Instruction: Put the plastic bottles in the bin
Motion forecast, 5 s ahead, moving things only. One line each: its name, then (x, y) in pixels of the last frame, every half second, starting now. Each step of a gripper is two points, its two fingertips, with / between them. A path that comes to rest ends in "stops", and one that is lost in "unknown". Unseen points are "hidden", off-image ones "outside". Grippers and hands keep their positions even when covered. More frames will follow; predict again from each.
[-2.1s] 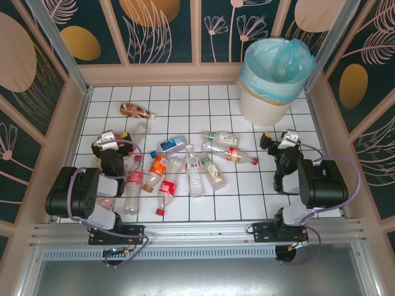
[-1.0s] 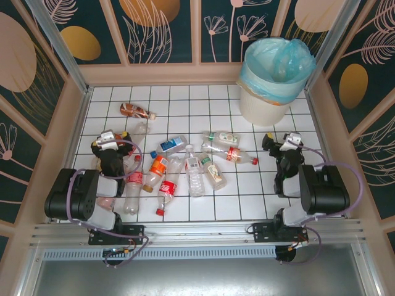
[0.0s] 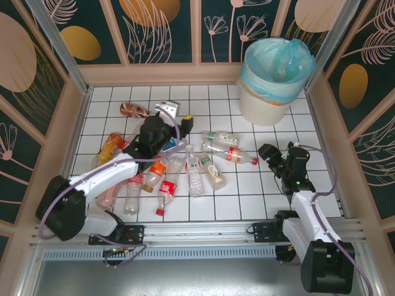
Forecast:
clear bottle with red label and cap: (228, 153) (228, 153) (228, 153) (229, 152) (230, 150) (229, 148) (229, 147) (229, 147) (229, 146) (229, 146) (233, 140)
robot's left gripper: (173, 110)/(189, 115) (205, 124)/(216, 129) (208, 138)/(219, 142) (209, 140)/(220, 143) (209, 140)/(220, 144) (207, 140)/(219, 143) (206, 140)/(218, 143) (206, 141)/(217, 144) (205, 141)/(217, 145) (205, 141)/(217, 145) (206, 129)/(220, 134)
robot's right gripper: (262, 147)/(270, 157) (259, 157)/(262, 167) (257, 156)/(258, 167) (253, 153)/(252, 164) (253, 151)/(252, 160) (256, 148)/(256, 159) (254, 141)/(254, 151) (251, 138)/(252, 147) (251, 134)/(252, 143) (252, 135)/(253, 139) (259, 130)/(260, 133)

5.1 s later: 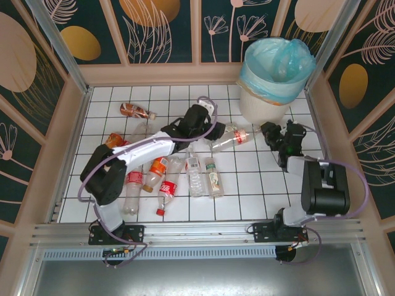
clear bottle with red label and cap: (234, 139) (231, 121) (224, 97) (221, 72) hidden hidden hidden hidden hidden (277, 74) (277, 74)
robot's left gripper: (206, 120)/(221, 126) (195, 99)/(213, 105) (176, 90)/(197, 97) (173, 84)/(196, 91) (196, 83)/(216, 93) (198, 95)/(217, 105) (198, 96)/(217, 106) (198, 96)/(217, 106) (198, 97)/(217, 107) (196, 97)/(216, 106) (181, 111)/(202, 117)
robot's right gripper: (262, 125)/(263, 129) (259, 103)/(263, 105) (240, 80)/(246, 81) (244, 28)/(252, 28) (291, 1)/(298, 2) (261, 40)/(266, 40) (255, 54)/(261, 55) (264, 58)/(269, 59) (259, 55)/(270, 58) (252, 48)/(265, 51) (218, 104)/(229, 103)

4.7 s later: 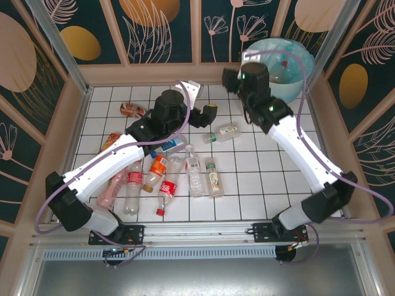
clear water bottle with white cap: (194, 173) (194, 173) (194, 173) (194, 173) (192, 174) (193, 175) (195, 170) (197, 164) hidden hidden hidden
robot's left gripper: (194, 97)/(214, 105) (171, 135)/(190, 138) (159, 162)/(178, 162) (158, 164)/(177, 163) (157, 164)/(176, 163) (158, 163)/(177, 162) (158, 163)/(177, 162) (158, 150)/(178, 149) (156, 125)/(177, 125) (182, 102)/(202, 105) (186, 104)/(205, 107)
robot's right gripper: (230, 70)/(243, 70) (203, 122)/(213, 120) (188, 146)/(196, 145) (185, 150)/(195, 148) (186, 150)/(196, 149) (186, 150)/(195, 150) (189, 149)/(195, 149) (192, 134)/(197, 134) (215, 80)/(223, 79) (274, 21)/(284, 22) (291, 4)/(300, 6)

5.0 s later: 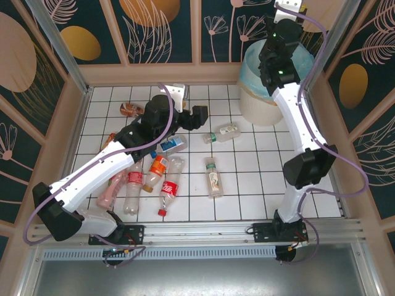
robot's left gripper: (186, 103)/(205, 107) (184, 112)/(203, 115) (184, 113)/(203, 116) (183, 113)/(202, 116) (166, 126)/(186, 127) (147, 166)/(166, 162) (144, 177)/(161, 168) (139, 183)/(155, 173) (139, 184)/(155, 175) stops
robot's right gripper: (291, 4)/(300, 6) (280, 24)/(288, 25) (271, 48)/(284, 49) (272, 39)/(284, 41) (207, 89)/(218, 84) (192, 165)/(196, 153) (178, 207)/(175, 194) (170, 214)/(163, 202) (167, 218)/(159, 206) (167, 218)/(158, 208) (165, 213)/(158, 204)

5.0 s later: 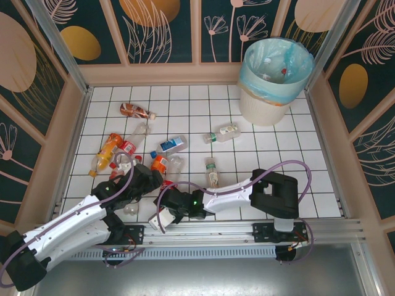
clear cola bottle with red cap: (169, 183) (171, 183) (180, 183) (181, 159) (194, 129) (233, 93) (258, 67) (260, 58) (262, 51) (267, 44) (258, 49)
robot's left gripper: (141, 185)/(158, 176) (141, 184)/(157, 176) (140, 184)/(157, 175) (133, 158)/(152, 152) (142, 115)/(163, 113) (170, 76)/(194, 78) (193, 101)/(212, 110) (190, 101)/(209, 110) (191, 103)/(211, 112) (195, 103)/(214, 112) (195, 104)/(214, 112)
robot's right gripper: (165, 213)/(158, 204) (165, 213)/(157, 205) (162, 210)/(158, 206) (149, 192)/(146, 186) (165, 138)/(169, 130) (198, 100)/(205, 94) (255, 47)/(265, 45) (252, 37)/(261, 36) (251, 27)/(260, 26) (256, 15)/(265, 15) (253, 18)/(261, 19)

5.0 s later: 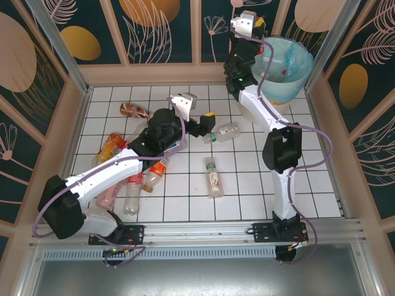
clear cola bottle with red cap: (258, 49) hidden hidden hidden (277, 74) (277, 75) hidden hidden hidden hidden hidden
robot's left gripper: (195, 104)/(214, 112) (196, 105)/(215, 113) (197, 107)/(215, 115) (197, 107)/(215, 115) (198, 109)/(216, 117) (198, 110)/(216, 117) (198, 110)/(216, 118) (191, 102)/(211, 107) (150, 145)/(171, 143) (123, 164)/(141, 157) (117, 173)/(134, 163)
robot's right gripper: (253, 17)/(261, 19) (266, 28)/(273, 30) (263, 36)/(270, 37) (264, 37)/(272, 38) (276, 39)/(284, 40) (271, 43)/(283, 46) (272, 40)/(288, 44) (223, 51)/(239, 50) (195, 125)/(206, 118) (154, 147)/(160, 144) (131, 146)/(141, 145)

